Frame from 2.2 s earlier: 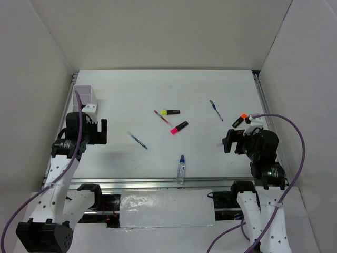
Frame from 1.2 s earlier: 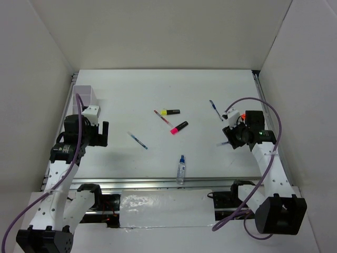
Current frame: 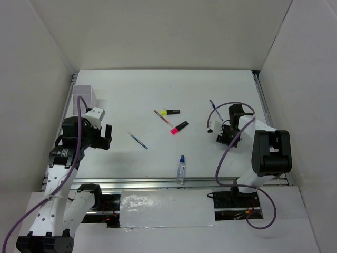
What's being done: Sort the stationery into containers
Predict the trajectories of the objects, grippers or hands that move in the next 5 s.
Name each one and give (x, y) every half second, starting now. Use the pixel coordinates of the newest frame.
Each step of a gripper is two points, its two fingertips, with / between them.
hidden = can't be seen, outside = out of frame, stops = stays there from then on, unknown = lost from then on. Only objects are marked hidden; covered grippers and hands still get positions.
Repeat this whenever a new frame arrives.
dark blue gel pen with clear cap: (229, 142) (227, 140) (203, 126) (174, 116) (159, 125) (150, 129) (147, 130) (127, 122) (90, 95) (75, 82) (77, 81)
robot's left gripper: (94, 132)/(111, 138) (94, 133)/(111, 138) (97, 129)/(114, 134) (119, 109)/(129, 114) (131, 107)/(138, 111) (137, 110)/(142, 114) (140, 113)/(142, 114) (129, 113)/(129, 113) (73, 82)/(73, 82) (68, 66)/(68, 66) (69, 71)/(74, 70)
robot's right gripper: (230, 147)/(231, 139) (228, 140)/(228, 140) (211, 105)/(211, 105) (176, 116)/(176, 116) (160, 126)/(160, 126) (150, 131)/(150, 131) (147, 131)/(147, 131) (155, 118)/(159, 109) (178, 116)/(184, 108) (180, 120)/(187, 113) (180, 120)/(187, 113)

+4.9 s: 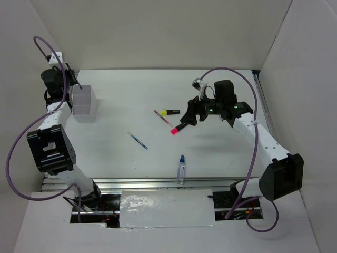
light blue gel pen with clear cap: (137, 140) (137, 140) (137, 140) (138, 140) (137, 138) (132, 125) (126, 124) (126, 127) (120, 125) (89, 95) (82, 88)
robot's left gripper: (70, 70)/(73, 70) (69, 72)/(77, 72) (63, 74)/(76, 73) (76, 93)/(88, 94) (80, 96)/(92, 96) (102, 117)/(110, 114) (112, 116)/(116, 115) (118, 115)/(121, 115) (119, 113)/(120, 113) (79, 79)/(81, 79) (68, 68)/(71, 68)
robot's right gripper: (181, 120)/(188, 113) (158, 123)/(164, 118) (133, 143)/(136, 140) (140, 145)/(143, 142) (143, 145)/(143, 145) (138, 127)/(138, 127) (135, 131)/(135, 131) (132, 135)/(132, 135) (130, 139)/(134, 134) (160, 118)/(168, 113) (173, 113)/(181, 109)

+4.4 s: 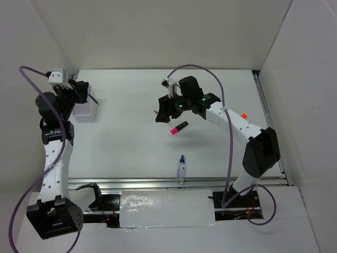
light blue gel pen with clear cap: (90, 95) (83, 89) (76, 83) hidden hidden hidden hidden hidden hidden hidden hidden
robot's left gripper: (84, 82)/(87, 82) (69, 71)/(72, 71) (68, 68)/(71, 68) (66, 70)/(76, 70) (64, 69)/(77, 69) (67, 72)/(81, 73) (70, 75)/(85, 75) (71, 76)/(86, 77) (72, 77)/(87, 78) stops
robot's right gripper: (156, 120)/(163, 115) (172, 113)/(181, 109) (176, 112)/(184, 108) (183, 107)/(192, 105) (167, 112)/(171, 110) (159, 119)/(162, 116) (161, 122)/(164, 119) (163, 122)/(166, 120) (161, 123)/(165, 120) (166, 119)/(171, 115) (166, 118)/(170, 116)

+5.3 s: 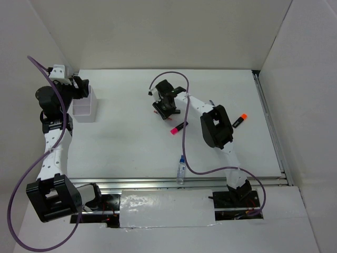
red gel pen: (165, 116) (162, 119) (155, 124) (147, 128) (136, 135) (141, 130) (148, 128) (153, 128) hidden hidden hidden
robot's left gripper: (73, 78)/(87, 79) (73, 78)/(87, 79) (82, 81)/(95, 86) (113, 118)/(118, 133) (121, 136)/(120, 151) (127, 109)/(127, 125) (158, 125)/(152, 139) (161, 133)/(155, 143) (161, 137)/(157, 142) (161, 139)/(160, 141) (147, 122)/(148, 124)
robot's right gripper: (163, 119)/(167, 117) (161, 121)/(163, 118) (152, 122)/(152, 122) (145, 127)/(145, 127) (132, 135)/(132, 135) (140, 124)/(140, 124) (153, 122)/(153, 122) (151, 125)/(151, 125) (150, 126)/(150, 126) (146, 125)/(152, 129) (181, 89)/(188, 92)

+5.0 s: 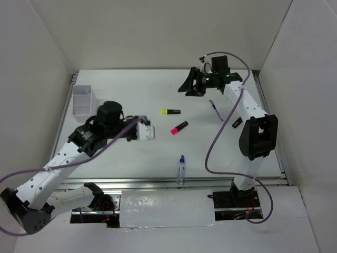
ballpoint pen with blue grip: (216, 111) (216, 111) (216, 111) (216, 111) (216, 111) (216, 111) (217, 110) (200, 105) (166, 113) (151, 120) (150, 122)
robot's left gripper: (150, 127)/(151, 129) (80, 73)/(81, 73) (72, 62)/(73, 62) (72, 67)/(74, 67) (69, 68)/(78, 70) (76, 67)/(87, 71) (94, 72)/(105, 80) (96, 77)/(107, 84) (118, 88)/(124, 93) (136, 105)/(142, 106) (139, 108)/(142, 108)
robot's right gripper: (178, 91)/(184, 95) (194, 92)/(202, 94) (197, 94)/(205, 95) (201, 96)/(210, 97) (207, 102)/(215, 102) (213, 112)/(219, 111) (218, 115)/(221, 114) (213, 115)/(213, 115) (161, 117)/(161, 117) (152, 128)/(152, 128) (154, 126)/(154, 126)

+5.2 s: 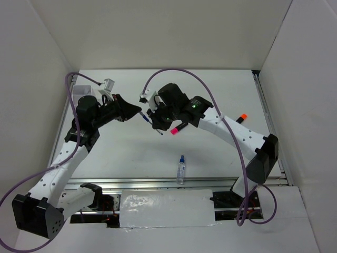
ballpoint pen with blue grip: (150, 122) (116, 103) (80, 83) (75, 79) (82, 89) stops
robot's left gripper: (140, 108)/(141, 108) (120, 97)/(121, 97) (74, 71)/(75, 71) (69, 65)/(71, 65) (71, 74)/(78, 74) (85, 73)/(94, 74) (149, 136)/(163, 140) (171, 155)/(179, 157) (176, 161)/(186, 163) (176, 163)/(185, 165) (176, 169)/(184, 171)
robot's right gripper: (154, 126)/(154, 126) (157, 121)/(165, 112) (169, 116)/(177, 111) (171, 119)/(177, 116) (173, 126)/(180, 122) (188, 121)/(195, 120) (207, 117)/(214, 118) (211, 115)/(218, 117) (216, 115)/(223, 117) stops

